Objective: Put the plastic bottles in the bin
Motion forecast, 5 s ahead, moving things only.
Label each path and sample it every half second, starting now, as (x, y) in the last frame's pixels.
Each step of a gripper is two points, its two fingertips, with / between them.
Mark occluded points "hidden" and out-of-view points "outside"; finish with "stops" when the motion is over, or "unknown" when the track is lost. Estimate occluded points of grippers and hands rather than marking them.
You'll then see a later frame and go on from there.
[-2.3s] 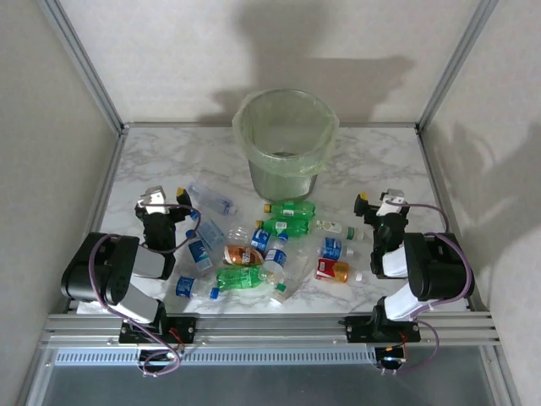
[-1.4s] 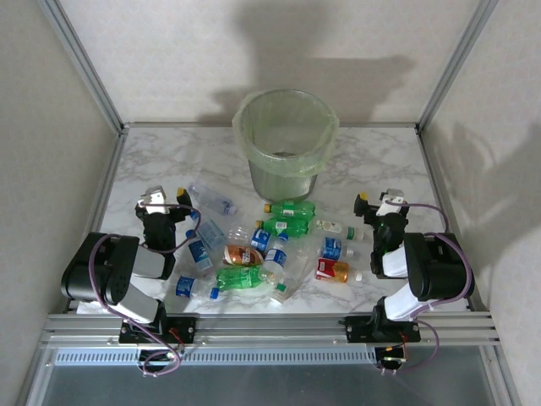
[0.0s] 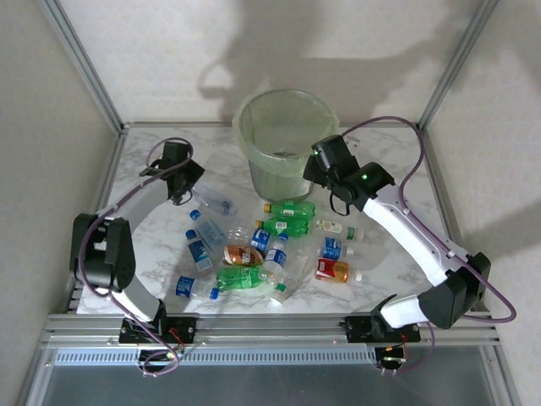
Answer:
clear bottle with white cap: (211, 199) (211, 199) (212, 199) (212, 199) (213, 184) (220, 161) (228, 148) (231, 144) (233, 140) (268, 121) hidden
robot's left gripper: (181, 191)/(195, 172) (188, 194)/(203, 177) (192, 198)/(206, 184) (194, 194)/(205, 184) (194, 186)/(203, 176) (202, 146)/(210, 134) (214, 135)/(221, 124) (218, 132)/(225, 121) (218, 131)/(229, 113) (200, 123)/(216, 99) (175, 164)/(193, 141)
robot's right gripper: (315, 167)/(343, 177) (292, 169)/(321, 174) (280, 167)/(309, 172) (276, 169)/(306, 173) (266, 168)/(297, 170) (232, 160)/(263, 158) (224, 161)/(252, 158) (223, 169)/(244, 166) (229, 162)/(246, 160) (259, 139)/(276, 140) (272, 123)/(299, 126)

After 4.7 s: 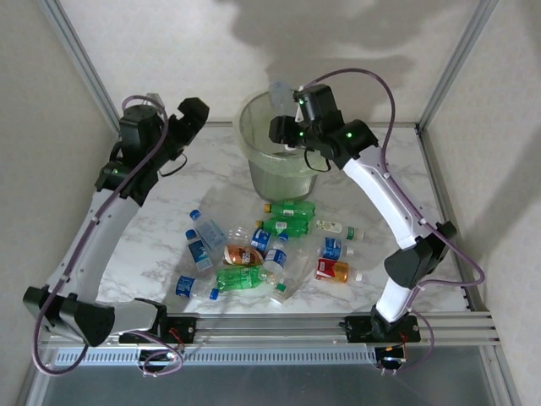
clear bottle with dark blue label and blue cap: (192, 288) (192, 288) (192, 288) (192, 288) (193, 291) (198, 288) (203, 265) (226, 190) (255, 141) (265, 136) (266, 134)
robot's left gripper: (188, 129)/(204, 106) (168, 178)/(186, 155) (161, 228)/(178, 208) (159, 267)/(176, 248) (170, 287)/(188, 268) (178, 290)/(193, 271) (184, 276)/(196, 260) (211, 179)/(222, 163) (242, 132)/(251, 117) (257, 126)/(264, 112) (259, 125)/(266, 110)
robot's right gripper: (274, 131)/(291, 133) (273, 123)/(299, 126) (252, 140)/(278, 138) (247, 174)/(272, 169) (254, 170)/(281, 166) (260, 168)/(287, 167) (261, 167)/(288, 165) (255, 161)/(279, 160) (263, 158)/(284, 157) (267, 159)/(280, 159) (272, 158)/(279, 158)

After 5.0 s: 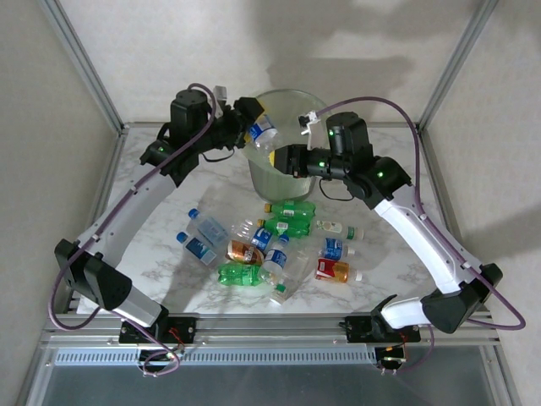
clear bottle with dark blue label and blue cap: (265, 135) (267, 121) (274, 116) (285, 156) stops
robot's left gripper: (259, 125)/(266, 110) (235, 113)/(253, 89) (198, 115)/(216, 90) (192, 140)/(213, 118) (196, 163)/(218, 147) (201, 173)/(221, 159) (207, 174)/(226, 160) (211, 174)/(230, 161) (213, 176)/(232, 163) stops
robot's right gripper: (272, 158)/(279, 158) (274, 146)/(281, 146) (276, 135)/(285, 136) (278, 122)/(304, 127) (323, 148)/(351, 158) (344, 211)/(366, 225) (343, 250)/(362, 266) (326, 251)/(344, 271) (320, 253)/(338, 277) (323, 260)/(339, 284) (326, 266)/(338, 283)

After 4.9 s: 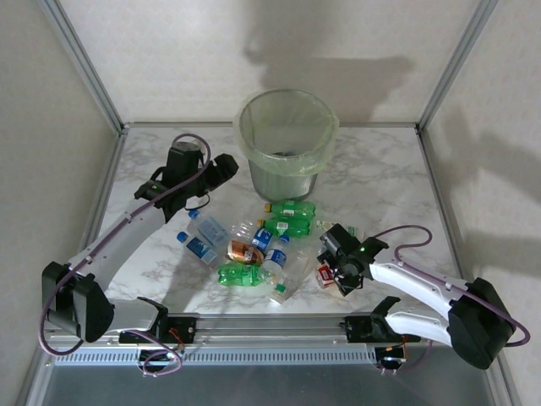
bottle with red and gold label: (336, 270) (336, 269) (341, 239) (339, 198) (320, 144) (301, 118) (287, 128) (279, 142) (278, 147) (278, 152) (278, 152)
robot's left gripper: (216, 177)/(233, 165) (216, 177)/(234, 165) (217, 177)/(234, 164) (218, 177)/(235, 165) (217, 177)/(235, 165) (214, 180)/(232, 167) (211, 180)/(230, 168) (210, 180)/(229, 168) (212, 185)/(232, 175) (235, 204)/(256, 200) (261, 246)/(286, 251)
robot's right gripper: (325, 265)/(339, 285) (328, 267)/(338, 280) (334, 240)/(344, 253) (335, 192)/(347, 203) (312, 122)/(327, 132) (299, 112)/(314, 120) (276, 117)/(297, 126) (272, 112)/(297, 122) (276, 121)/(303, 130) (293, 146)/(321, 155) (314, 152)/(344, 164)

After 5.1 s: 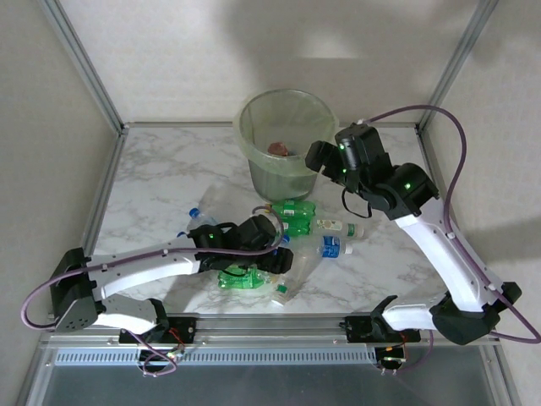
Pepsi bottle with blue cap: (274, 260) hidden hidden hidden hidden (278, 243) (280, 224) (280, 192) (281, 134) (282, 136) (283, 147)
robot's left gripper: (262, 252)/(288, 259) (261, 264)/(285, 273) (261, 262)/(284, 272) (261, 261)/(283, 270) (262, 262)/(281, 271) (264, 257)/(281, 265) (266, 237)/(284, 244) (267, 205)/(285, 211) (276, 152)/(295, 153) (274, 124)/(292, 120) (269, 129)/(293, 123)
robot's right gripper: (315, 154)/(345, 167) (322, 159)/(351, 173) (327, 158)/(355, 173) (328, 158)/(356, 173) (329, 160)/(357, 176) (331, 161)/(358, 177) (346, 152)/(374, 171) (353, 161)/(380, 180) (344, 180)/(369, 197) (336, 186)/(360, 203) (338, 189)/(362, 206)

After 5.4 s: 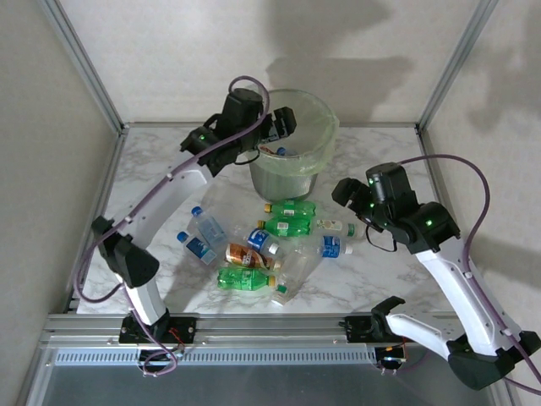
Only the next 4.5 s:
clear bottle with green and white label: (292, 278) (292, 278) (292, 278) (292, 278) (292, 278) (292, 278) (286, 278) (276, 245) (281, 192) (291, 140)
robot's left gripper: (263, 126)/(290, 118) (196, 139)/(224, 126) (210, 180)/(235, 170) (211, 179)/(235, 170) (214, 181)/(237, 171) (216, 182)/(239, 173) (217, 182)/(239, 173) (213, 180)/(235, 170) stops
robot's right gripper: (340, 192)/(364, 208) (332, 212)/(355, 228) (294, 243)/(320, 255) (280, 256)/(306, 264) (282, 262)/(306, 269) (285, 263)/(304, 269) (285, 263)/(303, 269) (271, 232)/(289, 237) (281, 160)/(300, 169) (295, 106)/(312, 117)

